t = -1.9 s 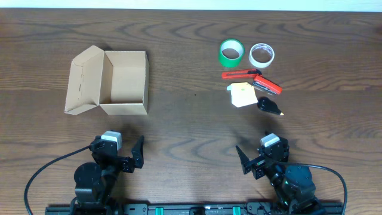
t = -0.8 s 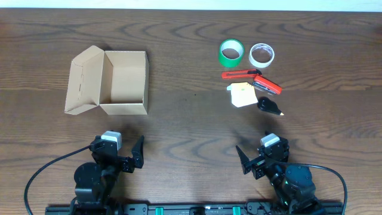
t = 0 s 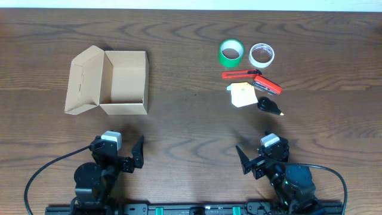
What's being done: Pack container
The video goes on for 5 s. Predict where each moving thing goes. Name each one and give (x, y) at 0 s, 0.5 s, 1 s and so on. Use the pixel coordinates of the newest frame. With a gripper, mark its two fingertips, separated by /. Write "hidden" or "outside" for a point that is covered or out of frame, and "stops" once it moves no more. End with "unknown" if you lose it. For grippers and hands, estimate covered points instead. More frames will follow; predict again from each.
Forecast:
open cardboard box: (109, 81) (109, 81) (109, 81) (109, 81) (109, 81) (119, 70) (150, 75) (180, 79) (187, 81) stops
robot's left gripper: (114, 132)/(142, 137) (114, 132)/(142, 137) (110, 124)/(139, 128) (117, 79)/(146, 86) (133, 81)/(157, 87) (150, 87)/(150, 87) (185, 100)/(185, 100) (182, 110)/(182, 110) (183, 109)/(183, 112) (182, 90)/(191, 115) (154, 76)/(179, 90)

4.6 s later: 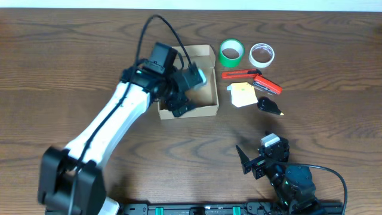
open cardboard box: (187, 82) (187, 82) (187, 82) (185, 82) (181, 84) (178, 81) stops
robot's left gripper: (183, 84)/(194, 109) (146, 78)/(172, 87) (144, 90)/(166, 92) (141, 91)/(160, 94) (147, 93)/(153, 94) (149, 94)/(150, 94) (149, 92)/(151, 92) (149, 90)/(151, 90) (148, 88)/(152, 89) (144, 80)/(151, 80) (114, 124)/(122, 125)

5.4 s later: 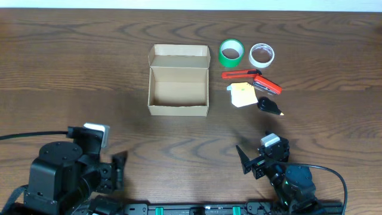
green tape roll: (231, 53) (231, 53) (231, 53) (231, 53) (231, 53) (231, 53) (231, 53) (229, 55) (230, 36) (195, 47) (175, 74)
robot's left gripper: (98, 148)/(126, 154) (96, 154)/(132, 162) stops
robot's right gripper: (238, 147)/(265, 133) (238, 147)/(265, 133) (229, 149)/(250, 139) (227, 141)/(249, 137) (222, 82)/(249, 74) (234, 40)/(258, 35) (234, 49)/(250, 45) (236, 48)/(239, 47) (241, 31)/(241, 31) (203, 40)/(204, 40) (183, 73)/(183, 73)

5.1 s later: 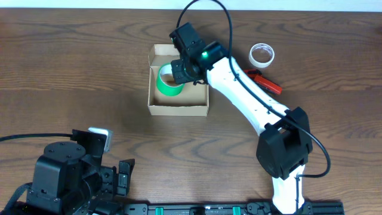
green tape roll: (171, 79) (168, 82) (165, 84) (169, 91) stops
white tape roll: (261, 56) (261, 56) (261, 56) (261, 56) (261, 56) (261, 56) (261, 56) (262, 57) (263, 59) (265, 42) (258, 33)
robot's right gripper: (182, 74)/(183, 74) (180, 77)/(181, 77) (178, 79)/(178, 79) (172, 79)/(184, 79) (172, 80)/(189, 80) (234, 39)/(254, 40) (243, 51)/(262, 50) (248, 60)/(267, 60) (252, 59)/(258, 59) (256, 45)/(257, 45) (249, 9)/(249, 9)

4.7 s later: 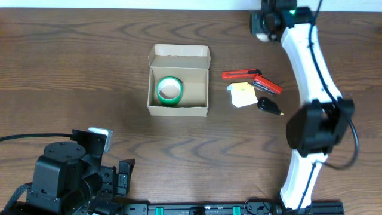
white tape roll: (266, 30) (253, 35) (247, 38) (247, 38) (247, 38) (248, 38) (248, 41) (249, 44) hidden (189, 64) (171, 81)
robot's right gripper: (258, 19)/(259, 19) (244, 12)/(244, 12) (244, 14)/(246, 13) (230, 31)/(257, 24) (234, 38)/(257, 34) (232, 41)/(249, 37) (237, 41)/(241, 40) (239, 43)/(239, 43) (212, 18)/(212, 18) (166, 72)/(166, 72) (159, 87)/(159, 87)

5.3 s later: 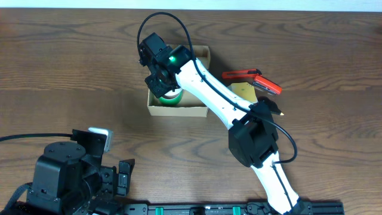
robot's right gripper: (159, 88)/(159, 88) (157, 87)/(157, 87) (156, 93)/(163, 89) (153, 94)/(165, 87) (167, 58)/(195, 46) (235, 38)/(268, 30) (262, 71)/(288, 58) (258, 85)/(280, 72) (257, 87)/(278, 73) (262, 87)/(273, 80) (265, 83)/(269, 81)

